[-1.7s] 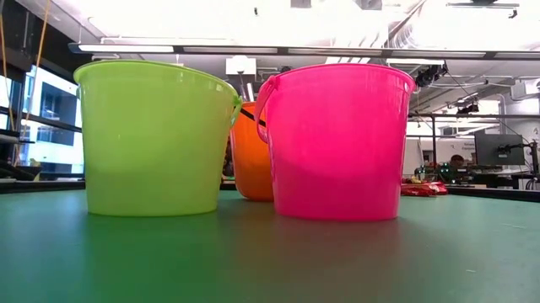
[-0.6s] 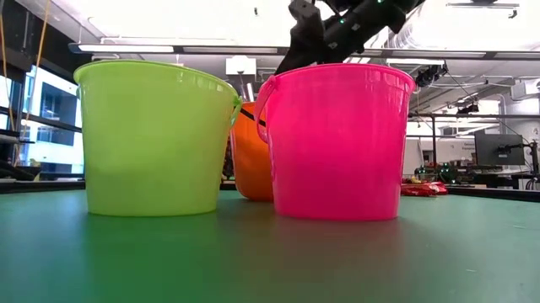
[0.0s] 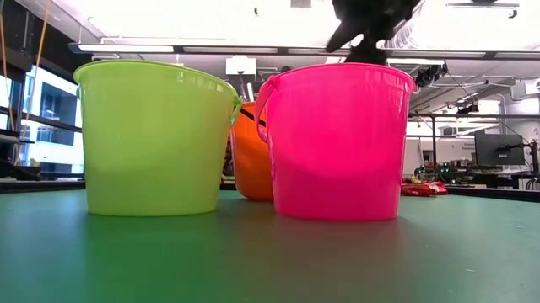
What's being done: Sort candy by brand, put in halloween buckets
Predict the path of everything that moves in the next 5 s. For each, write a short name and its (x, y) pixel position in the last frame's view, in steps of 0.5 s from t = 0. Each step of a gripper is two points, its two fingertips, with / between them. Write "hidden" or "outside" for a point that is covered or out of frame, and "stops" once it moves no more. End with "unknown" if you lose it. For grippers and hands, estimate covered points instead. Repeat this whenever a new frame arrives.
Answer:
red candy packet: hidden hidden hidden hidden hidden hidden hidden (212, 6) (332, 55) hidden hidden
robot's left gripper: outside outside outside outside outside outside outside outside (340, 31)/(347, 10) (272, 33)/(276, 6) (189, 62)/(196, 43)
robot's right gripper: (328, 53)/(335, 79) (331, 53)/(340, 76) (331, 53)/(340, 77) (331, 52)/(340, 77) (332, 53)/(341, 77) (334, 55)/(343, 79) (343, 42)/(348, 70) (359, 3)/(364, 35) (360, 10)/(367, 41) (358, 31)/(374, 56) (404, 141)/(434, 140)

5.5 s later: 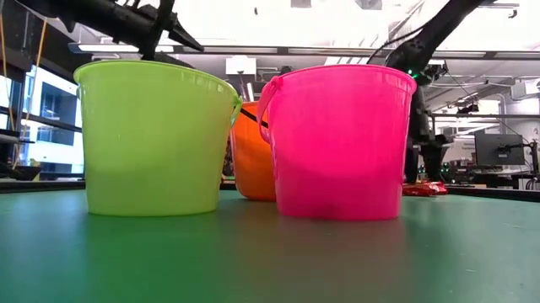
red candy packet: (414, 190) (414, 190) hidden (341, 54) hidden hidden hidden hidden hidden hidden hidden
red candy packet: hidden hidden hidden hidden hidden hidden hidden hidden hidden (235, 52) (308, 43)
robot's left gripper: (195, 61)/(204, 44) (191, 62)/(200, 45) (184, 41)/(191, 24) (188, 43)/(193, 26) (188, 44)/(193, 27) (170, 93)/(183, 85) (154, 167)/(164, 170) (153, 179)/(158, 180) (158, 153)/(158, 153) (214, 67)/(214, 67) (309, 27)/(309, 27)
robot's right gripper: (413, 185)/(431, 183) (413, 198)/(423, 196) (377, 129)/(380, 131) (346, 37)/(351, 47) (350, 24)/(363, 67) outside/(356, 39) (350, 20)/(355, 53) (353, 31)/(358, 61) (358, 37)/(363, 66) (381, 34)/(383, 61) (390, 33)/(392, 58)

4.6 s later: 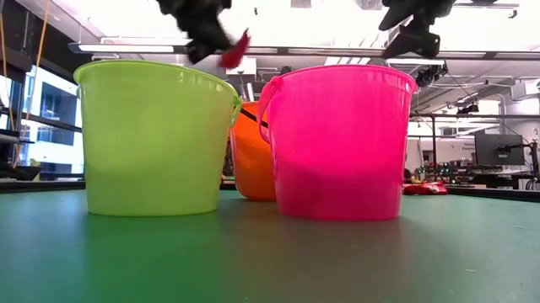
red candy packet: (235, 52) (308, 43) hidden hidden hidden hidden hidden hidden hidden hidden hidden
red candy packet: (416, 189) (416, 189) (416, 189) (416, 189) (416, 189) (416, 189) hidden (360, 37) hidden hidden hidden
robot's left gripper: (236, 44)/(236, 44) (319, 32)/(319, 31) (322, 56)/(322, 33) (261, 12)/outside outside outside outside outside outside outside outside
robot's right gripper: (381, 32)/(384, 58) (391, 34)/(393, 58) (402, 40)/(405, 64) (439, 108)/(459, 121) (399, 169)/(421, 171) (399, 198)/(413, 197) (376, 133)/(377, 134) (367, 25)/(368, 36) (341, 41)/(355, 71) outside/(476, 19) outside

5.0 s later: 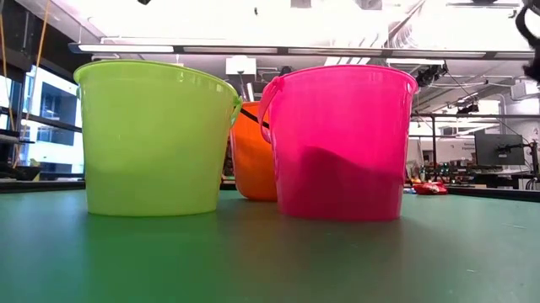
red candy packet: hidden hidden (519, 47) (343, 37) hidden hidden hidden hidden hidden hidden hidden
robot's left gripper: outside outside outside outside outside outside outside outside outside (333, 10)/outside (219, 87)/(229, 77)
robot's right gripper: outside outside outside (337, 23)/(344, 34) (344, 17)/(360, 48) (417, 36)/(432, 52) (423, 41)/(434, 54) (433, 44)/(440, 54) (470, 18)/(474, 31) (466, 18)/(472, 31) (426, 30)/(452, 44)

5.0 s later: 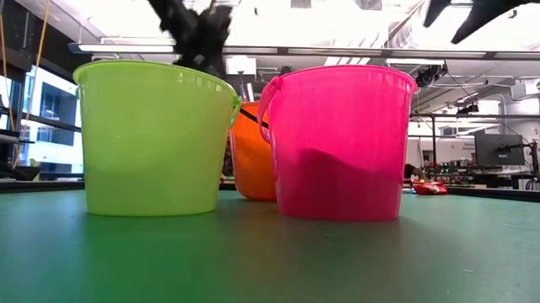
red candy packet: hidden hidden hidden hidden (215, 45) (325, 19) hidden hidden hidden hidden hidden
robot's left gripper: (219, 87)/(229, 77) (167, 160)/(175, 159) (175, 185)/(182, 183) (186, 147)/(187, 146) (232, 29)/(232, 26) outside (284, 34)/(285, 5) (204, 25)/(207, 11) (189, 42)/(194, 31) (187, 96)/(193, 83) (185, 102)/(191, 90)
robot's right gripper: (426, 30)/(452, 44) (362, 58)/(388, 68) (350, 69)/(374, 78) (350, 73)/(373, 81) (353, 83)/(371, 92) (362, 86)/(374, 93) (384, 103)/(403, 103) (399, 150)/(422, 146) (404, 180)/(427, 175) (413, 185)/(434, 179) (429, 190)/(439, 186)

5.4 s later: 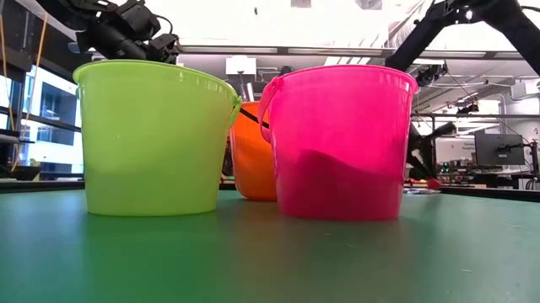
red candy packet: (426, 180) hidden (376, 57) hidden hidden hidden hidden hidden hidden hidden hidden
robot's left gripper: (186, 102)/(192, 89) (190, 99)/(193, 88) (203, 81)/(208, 67) (223, 40)/(226, 16) (227, 18)/outside (227, 21)/outside outside outside (176, 74)/(186, 61) (139, 159)/(148, 161) (131, 177)/(137, 180)
robot's right gripper: (435, 181)/(435, 181) (387, 122)/(387, 123) (363, 26)/(363, 26) (361, 59)/(362, 81) outside outside outside (340, 17)/(340, 34) (336, 45)/(343, 77) (320, 51)/(338, 82) (314, 42)/(336, 75)

